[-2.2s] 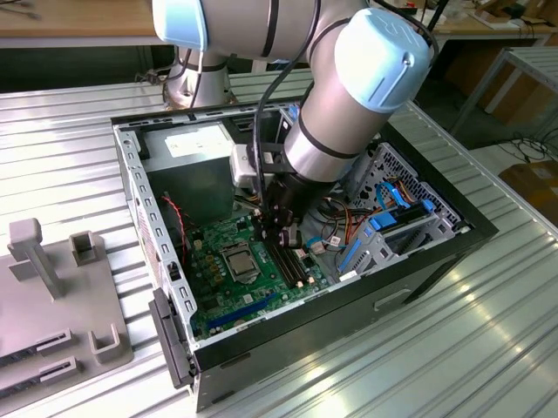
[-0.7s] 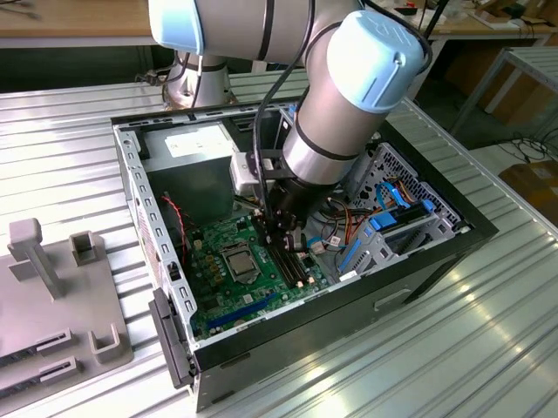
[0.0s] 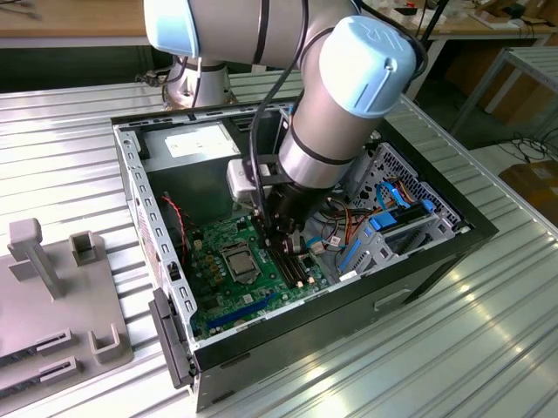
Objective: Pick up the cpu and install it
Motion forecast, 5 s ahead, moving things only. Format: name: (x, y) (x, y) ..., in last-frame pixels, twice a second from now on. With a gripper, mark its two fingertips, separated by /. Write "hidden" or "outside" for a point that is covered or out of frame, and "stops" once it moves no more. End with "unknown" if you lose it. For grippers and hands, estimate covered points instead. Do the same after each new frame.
gripper: (264, 244)/(264, 245) (264, 245)/(264, 246) (263, 247)/(263, 248) (264, 251)/(264, 251) (264, 253)/(264, 253) (263, 255)/(263, 255) (263, 256)/(263, 256) (263, 256)/(263, 256) (263, 256)/(263, 256) (263, 258)/(263, 259) (263, 261)/(263, 262)

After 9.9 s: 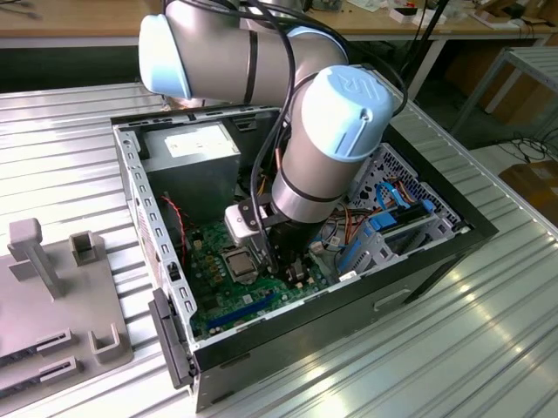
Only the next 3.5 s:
gripper: (264, 272)/(264, 272) (264, 272)/(264, 272) (264, 270)/(264, 270) (266, 266)/(266, 267) (267, 259)/(267, 259) (262, 254)/(262, 255) (252, 256)/(252, 256) (250, 257)/(250, 257)

